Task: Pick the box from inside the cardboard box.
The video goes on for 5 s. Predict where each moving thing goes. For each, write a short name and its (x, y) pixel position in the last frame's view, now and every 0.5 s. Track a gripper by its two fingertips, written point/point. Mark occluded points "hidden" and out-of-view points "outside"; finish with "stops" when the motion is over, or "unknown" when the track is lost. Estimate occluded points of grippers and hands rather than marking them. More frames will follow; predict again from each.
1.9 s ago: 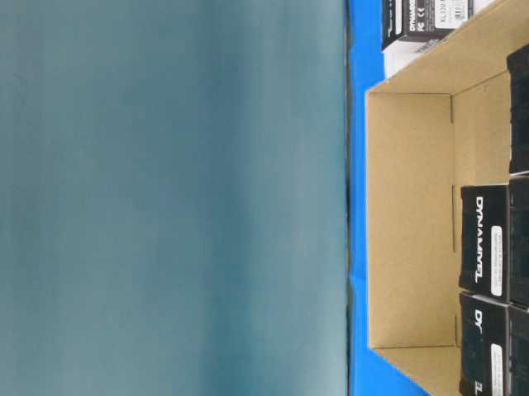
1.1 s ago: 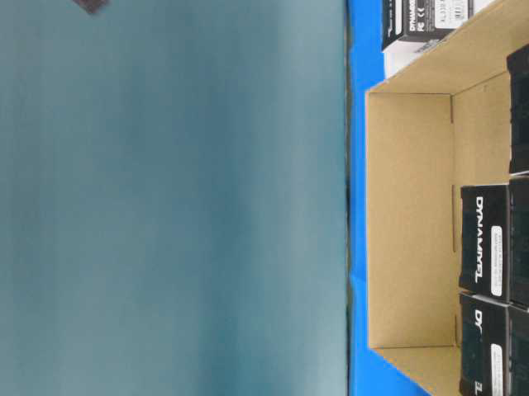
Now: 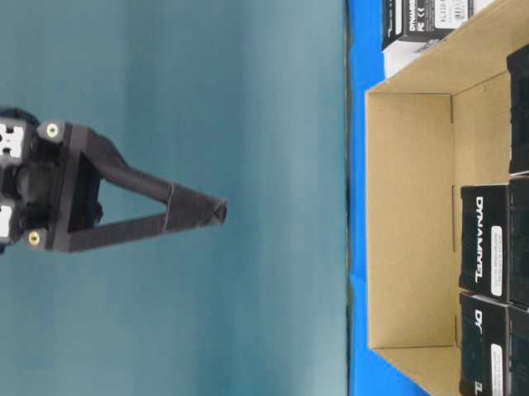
black Dynamixel box with white label: (501, 242) (501, 242) (501, 242) (501, 242) (501, 242) (501, 242) (499, 242) (485, 241) (472, 242) stops
robot's right gripper: (203, 222)/(203, 222) (230, 252)/(230, 252) (277, 250)/(265, 259) (357, 280)/(329, 266) (469, 261)/(421, 245) (486, 266)/(433, 250) (488, 261)/(434, 248) (460, 259)/(415, 245) (436, 261)/(398, 246) (392, 267)/(362, 254) (165, 286)/(183, 271)

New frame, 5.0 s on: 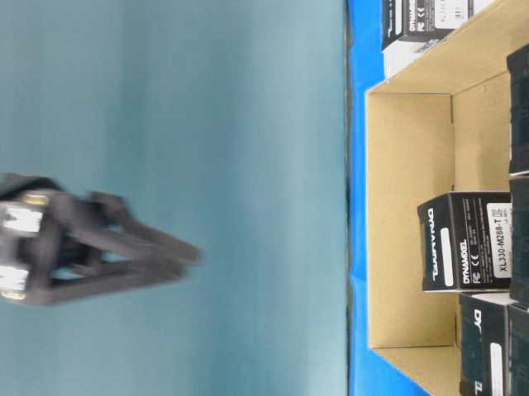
black Dynamixel box with white label: (470, 242) (470, 242) (470, 242) (470, 242) (470, 242) (470, 242) (470, 242) (470, 242) (470, 242) (466, 241) (404, 222)
robot's right gripper: (172, 287)/(189, 272) (23, 299)/(72, 284) (50, 287)/(94, 277) (254, 261)/(249, 270) (376, 249)/(341, 260) (433, 251)/(383, 262) (486, 254)/(424, 266) (502, 253)/(435, 265) (508, 251)/(441, 262) (497, 263)/(454, 265) (420, 249)/(390, 251)

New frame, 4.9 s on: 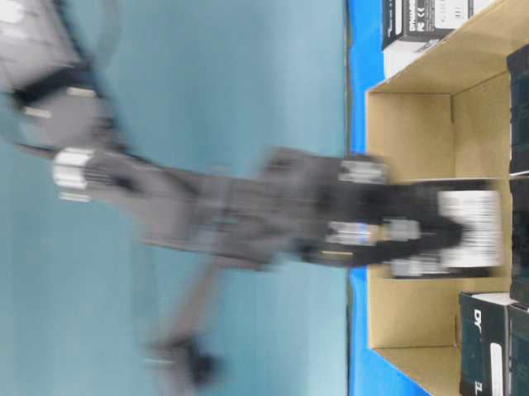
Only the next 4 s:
black Dynamixel box with white label: (440, 229) (209, 188) (119, 111) (45, 48) hidden hidden hidden hidden hidden
robot's right gripper: (463, 251)/(426, 253) (202, 206)/(204, 211) (59, 178)/(82, 189) (54, 9)/(77, 32) outside outside outside outside outside

